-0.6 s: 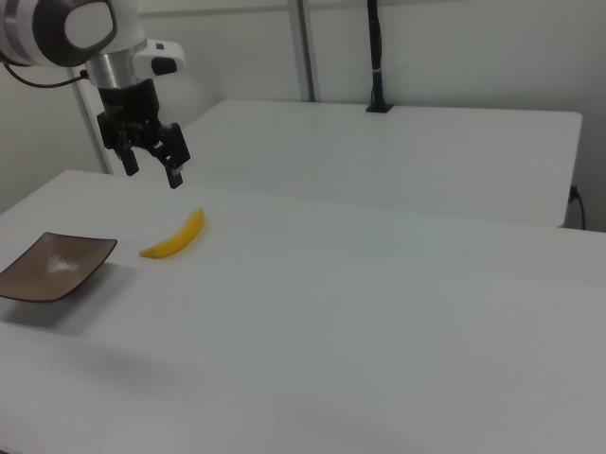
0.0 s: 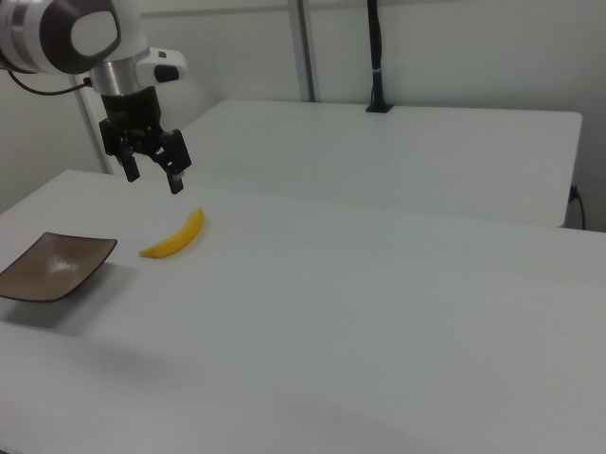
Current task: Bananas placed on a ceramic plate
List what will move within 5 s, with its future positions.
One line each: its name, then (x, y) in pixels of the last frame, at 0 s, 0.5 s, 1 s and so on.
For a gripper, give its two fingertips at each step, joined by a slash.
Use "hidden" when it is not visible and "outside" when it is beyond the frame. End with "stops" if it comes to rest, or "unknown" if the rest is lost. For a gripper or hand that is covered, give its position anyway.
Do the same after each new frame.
yellow banana: (180, 239) (180, 239) (180, 239) (180, 239) (180, 239) (180, 239) (180, 239) (182, 239) (180, 235) (153, 213) (127, 191)
gripper: (177, 191)/(137, 180) (166, 187)/(129, 176) (145, 165)/(120, 149) (162, 189)/(138, 175) (188, 212)/(163, 201) (201, 236)/(176, 226) (202, 238)/(178, 229) (198, 240)/(178, 234) (193, 240)/(184, 238) (188, 221)/(179, 219) (150, 183)/(140, 180)

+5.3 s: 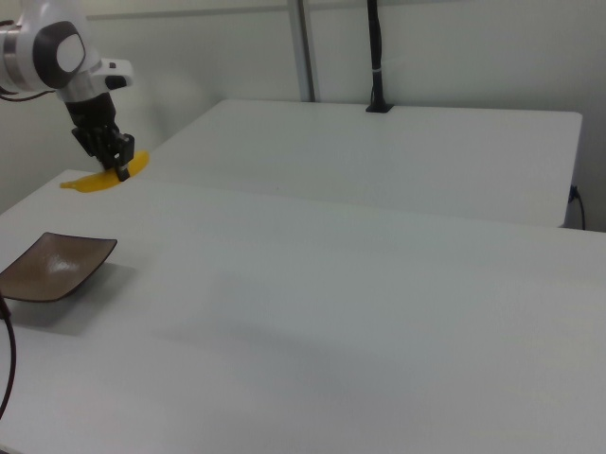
yellow banana: (110, 177) (90, 199) (70, 220) (50, 248) (48, 262) (50, 272) (53, 277) stops
gripper: (125, 179)/(115, 176) (88, 207)/(79, 201) (78, 228)/(71, 221) (55, 254)/(48, 247) (55, 275)/(48, 268) (57, 279)/(50, 272) (59, 281)/(48, 270) (60, 266)/(38, 246) (68, 209)/(44, 197) (134, 186)/(97, 179) (161, 189)/(117, 183)

